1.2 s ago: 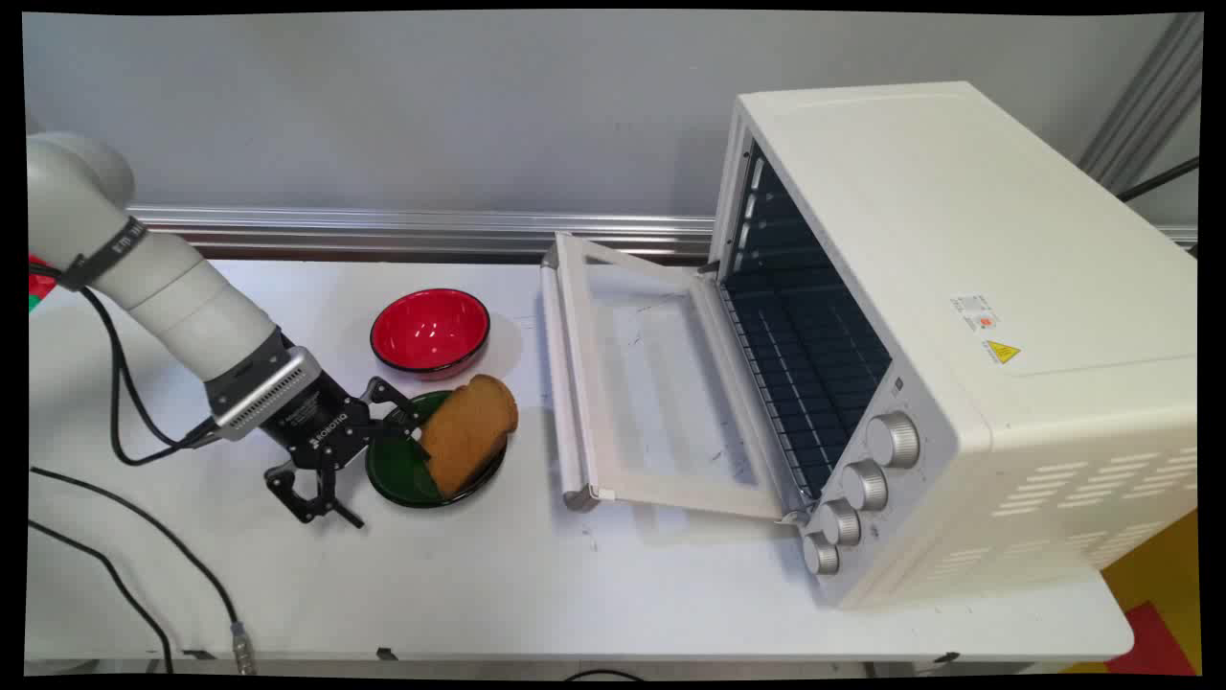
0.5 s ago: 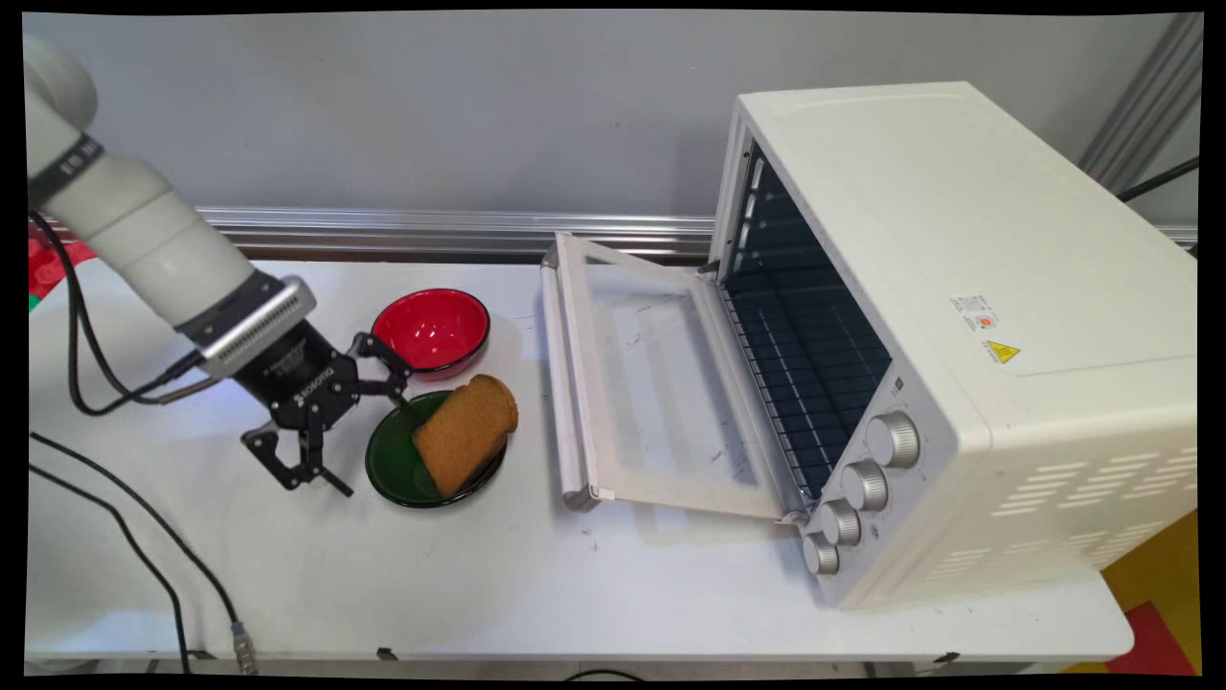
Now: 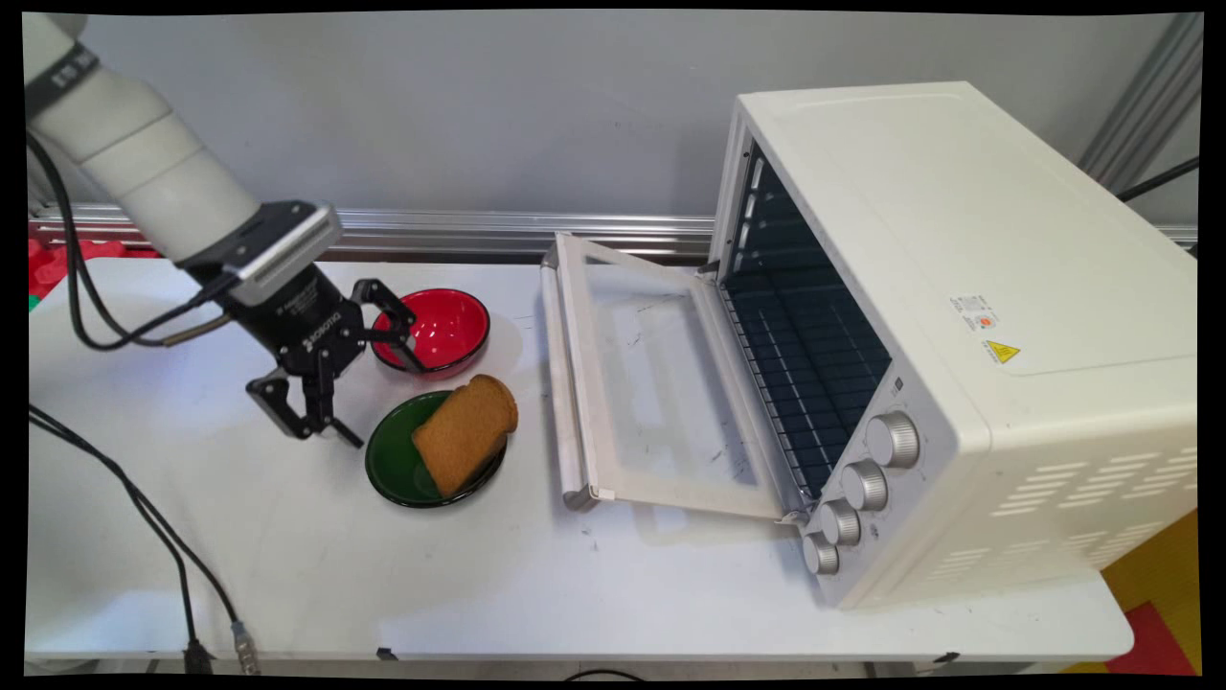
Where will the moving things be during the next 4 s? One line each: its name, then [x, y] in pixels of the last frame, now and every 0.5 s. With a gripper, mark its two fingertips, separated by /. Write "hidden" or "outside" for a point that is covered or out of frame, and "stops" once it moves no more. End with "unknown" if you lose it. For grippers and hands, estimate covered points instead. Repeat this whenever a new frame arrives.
white oven door with glass window: [657, 380] [657, 380] [657, 380] [657, 380] [657, 380] [657, 380] [665, 370] [695, 344] [720, 328]
black robot gripper: [362, 445]/[421, 372] [402, 403]/[441, 339] [442, 362]/[461, 306] [471, 342]/[480, 311] [496, 347]/[501, 340] [530, 376]/[535, 369] [579, 373]/[582, 364] [642, 345]/[646, 335] [684, 328]/[688, 318]

